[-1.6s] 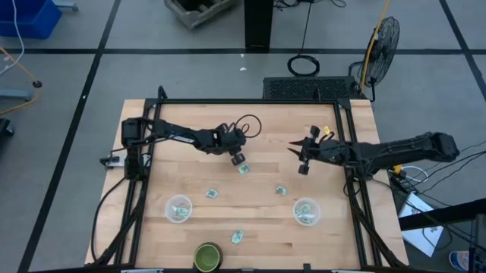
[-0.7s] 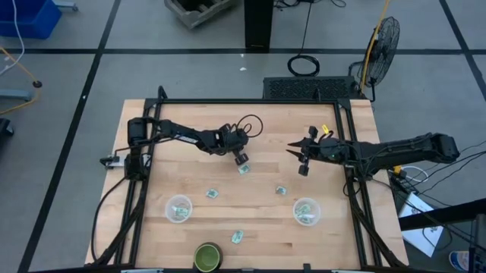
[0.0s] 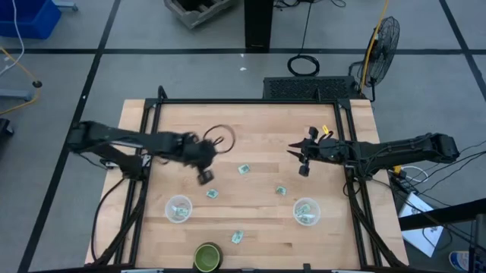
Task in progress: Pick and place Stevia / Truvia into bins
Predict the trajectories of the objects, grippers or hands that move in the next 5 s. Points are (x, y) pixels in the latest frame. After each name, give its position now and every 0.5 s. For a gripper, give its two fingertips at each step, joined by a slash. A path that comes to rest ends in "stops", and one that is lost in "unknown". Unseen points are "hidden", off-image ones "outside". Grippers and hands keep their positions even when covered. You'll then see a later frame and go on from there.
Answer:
robot's left gripper: (212, 163)/(212, 163) (192, 201)/(192, 201) (182, 208)/(183, 208) (185, 202)/(187, 204) (191, 199)/(193, 202) (205, 181)/(207, 185) (207, 194)/(207, 198) (210, 190)/(209, 195) (211, 185)/(211, 185) (203, 180)/(203, 180) (175, 206)/(175, 207)

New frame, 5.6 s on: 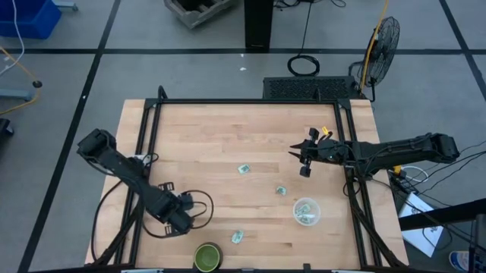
robot's left gripper: (173, 210)/(173, 211) (177, 200)/(178, 201) (206, 168)/(206, 169) (243, 158)/(243, 159) (248, 166)/(249, 167) (249, 161)/(249, 166) (253, 156)/(254, 162) stops
robot's right gripper: (289, 151)/(290, 147) (289, 151)/(290, 146) (287, 150)/(289, 145) (288, 150)/(289, 145) (288, 150)/(289, 145) (286, 162)/(286, 157) (281, 187)/(278, 179) (278, 192)/(274, 183) (277, 192)/(274, 183) (281, 190)/(277, 181) (282, 190)/(277, 181)

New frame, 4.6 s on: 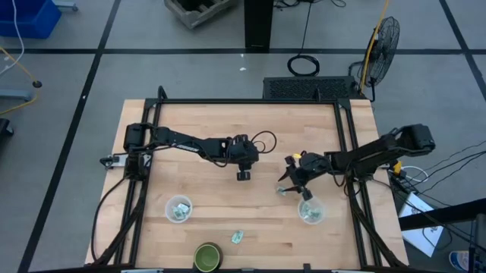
green sweetener packet: (281, 190) (281, 190) (281, 190) (281, 190) (282, 192) (292, 197) (301, 202) (303, 204) (304, 205) stops
robot's left gripper: (253, 155)/(254, 162) (254, 155)/(255, 161) (255, 155)/(255, 161) (255, 155)/(255, 161) (255, 155)/(255, 161) (255, 155)/(255, 161) (255, 155)/(255, 161) (255, 157)/(256, 163) (255, 157)/(256, 163) (251, 162)/(251, 169) (247, 164)/(246, 171)
robot's right gripper: (282, 190)/(278, 181) (280, 189)/(275, 180) (280, 191)/(275, 184) (277, 190)/(273, 184) (276, 188)/(275, 187) (279, 185)/(279, 185) (308, 199)/(308, 199) (308, 200)/(308, 200) (308, 206)/(307, 204) (301, 210)/(299, 208) (299, 210)/(298, 208)

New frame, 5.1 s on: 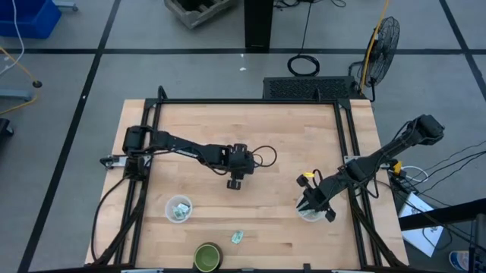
robot's left gripper: (247, 165)/(246, 172) (250, 164)/(249, 170) (252, 166)/(251, 172) (252, 166)/(251, 171) (251, 160)/(251, 160) (209, 184)/(209, 184) (185, 209)/(185, 209) (186, 203)/(187, 205) (189, 199)/(191, 202) (204, 174)/(205, 176) (215, 170)/(216, 173)
robot's right gripper: (299, 210)/(297, 208) (299, 210)/(297, 208) (299, 210)/(297, 208) (299, 210)/(297, 208) (299, 210)/(297, 208) (299, 210)/(297, 208) (298, 211)/(297, 209) (293, 207)/(291, 205) (280, 201)/(279, 198) (261, 223)/(257, 215) (243, 233)/(239, 224)

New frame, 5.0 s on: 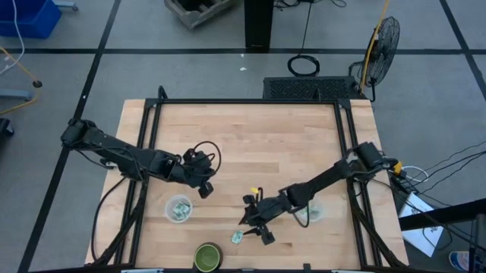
green sweetener packet: (237, 237) (237, 237) (236, 239) (236, 236) (254, 207) (300, 205) (307, 206) stops
robot's left gripper: (215, 170)/(216, 173) (215, 167)/(217, 169) (216, 162)/(217, 165) (216, 162)/(217, 165) (215, 162)/(217, 165) (215, 162)/(217, 165) (216, 162)/(217, 165) (216, 162)/(217, 165) (216, 162)/(217, 165) (216, 163)/(217, 165) (202, 161)/(203, 164)
robot's right gripper: (243, 233)/(239, 224) (241, 235)/(238, 227) (241, 238)/(238, 231) (238, 232)/(238, 232) (256, 202)/(256, 202) (306, 203)/(306, 203) (313, 208)/(313, 208) (313, 206)/(313, 206) (312, 209)/(311, 206) (309, 217)/(307, 212) (325, 218)/(322, 214)

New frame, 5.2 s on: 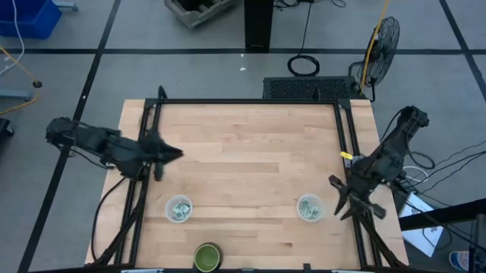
robot's left gripper: (185, 152)/(186, 155) (183, 152)/(183, 155) (181, 137)/(181, 139) (187, 134)/(187, 136) (189, 137)/(189, 140) (178, 139)/(178, 141) (188, 145)/(188, 147) (190, 148)/(190, 150) stops
robot's right gripper: (342, 219)/(337, 215) (356, 214)/(349, 210) (350, 207)/(344, 203) (318, 179)/(316, 174) (317, 181)/(314, 177) (317, 182)/(314, 178) (311, 182)/(309, 177) stops

